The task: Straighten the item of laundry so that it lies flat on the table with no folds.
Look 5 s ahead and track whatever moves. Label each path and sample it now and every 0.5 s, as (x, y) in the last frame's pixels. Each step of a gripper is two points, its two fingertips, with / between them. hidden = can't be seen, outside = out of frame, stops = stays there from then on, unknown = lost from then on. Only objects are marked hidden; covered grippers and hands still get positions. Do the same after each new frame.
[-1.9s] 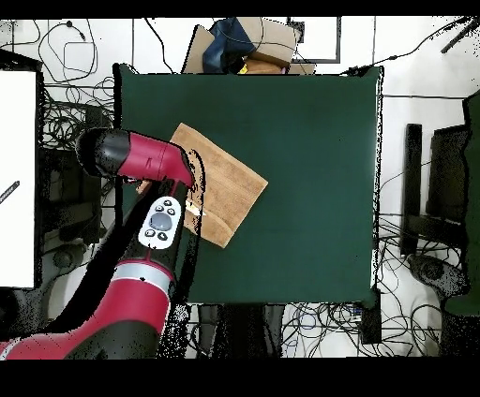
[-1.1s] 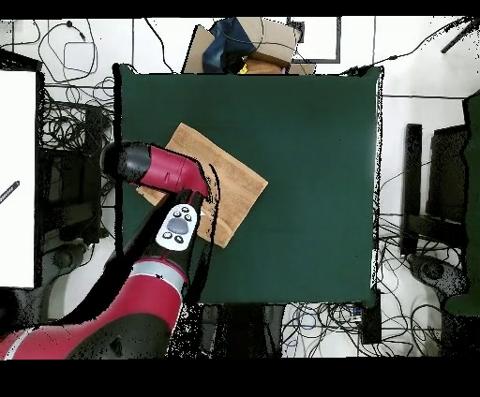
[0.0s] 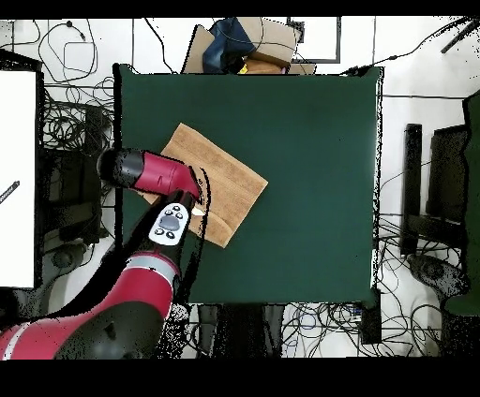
gripper: (154, 170)/(158, 183) (166, 171)/(169, 186) (173, 168)/(175, 182) (161, 181)/(164, 194) (164, 179)/(167, 192) (167, 178)/(169, 191) (165, 175)/(168, 188) (165, 175)/(168, 188) (166, 172)/(169, 186) (166, 157)/(169, 171) (160, 155)/(164, 169)

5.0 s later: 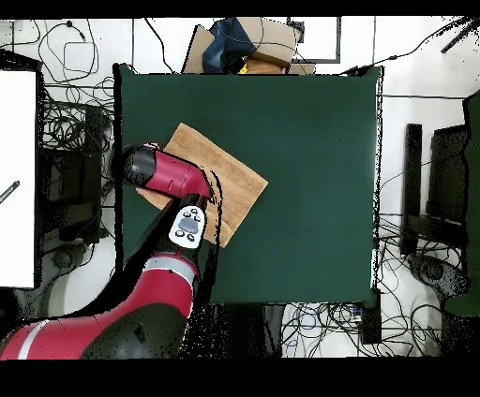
gripper: (159, 156)/(162, 169) (154, 158)/(158, 171) (147, 159)/(151, 173) (144, 147)/(148, 161) (150, 147)/(154, 162) (147, 161)/(151, 174) (146, 167)/(150, 180) (156, 166)/(160, 181) (168, 164)/(171, 178) (163, 174)/(166, 187) (160, 177)/(164, 190)

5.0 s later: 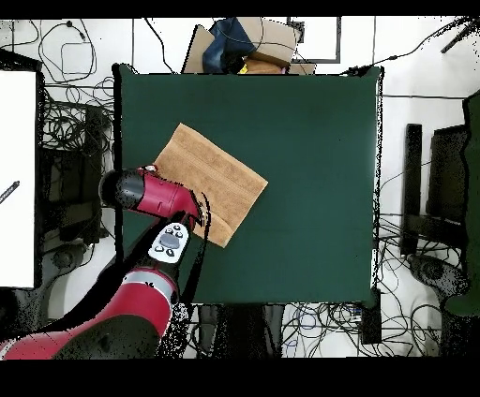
gripper: (160, 177)/(164, 190) (160, 177)/(164, 190) (166, 179)/(166, 181) (168, 166)/(168, 166) (169, 162)/(169, 162) (165, 154)/(168, 168) (162, 156)/(165, 169) (158, 162)/(162, 175) (155, 160)/(158, 173) (148, 158)/(152, 172) (142, 153)/(146, 167)

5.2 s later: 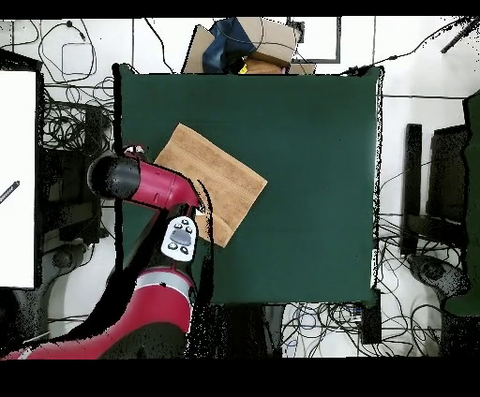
gripper: (143, 155)/(148, 169) (143, 165)/(147, 178) (137, 172)/(141, 185) (146, 172)/(150, 186) (165, 175)/(168, 189) (151, 188)/(155, 201) (145, 193)/(150, 206) (147, 191)/(151, 203) (147, 189)/(152, 202) (132, 194)/(137, 206) (108, 206)/(115, 218)

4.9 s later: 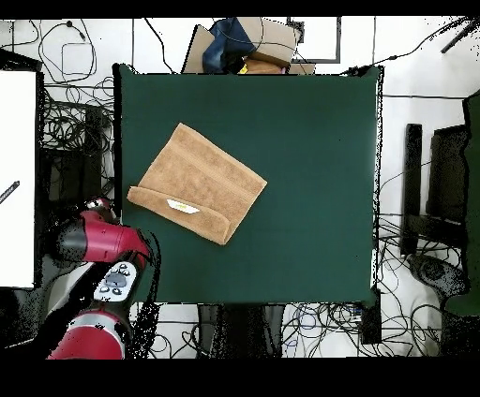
gripper: (112, 204)/(119, 216) (95, 214)/(103, 226) (118, 211)/(124, 224) (148, 196)/(152, 210) (148, 191)/(152, 204) (149, 189)/(152, 202) (149, 186)/(152, 199) (149, 185)/(151, 191) (150, 186)/(150, 188) (151, 186)/(151, 188) (159, 172)/(163, 185)

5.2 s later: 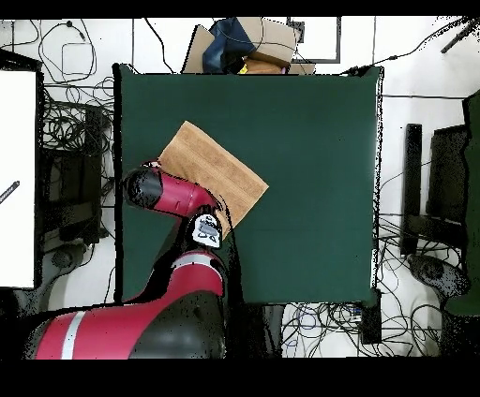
gripper: (159, 172)/(163, 185) (157, 171)/(162, 184) (156, 171)/(161, 183) (158, 176)/(159, 179) (158, 177)/(159, 178) (160, 176)/(160, 178) (166, 173)/(166, 175) (162, 164)/(167, 177) (162, 163)/(167, 176) (163, 163)/(167, 176) (190, 165)/(192, 179)

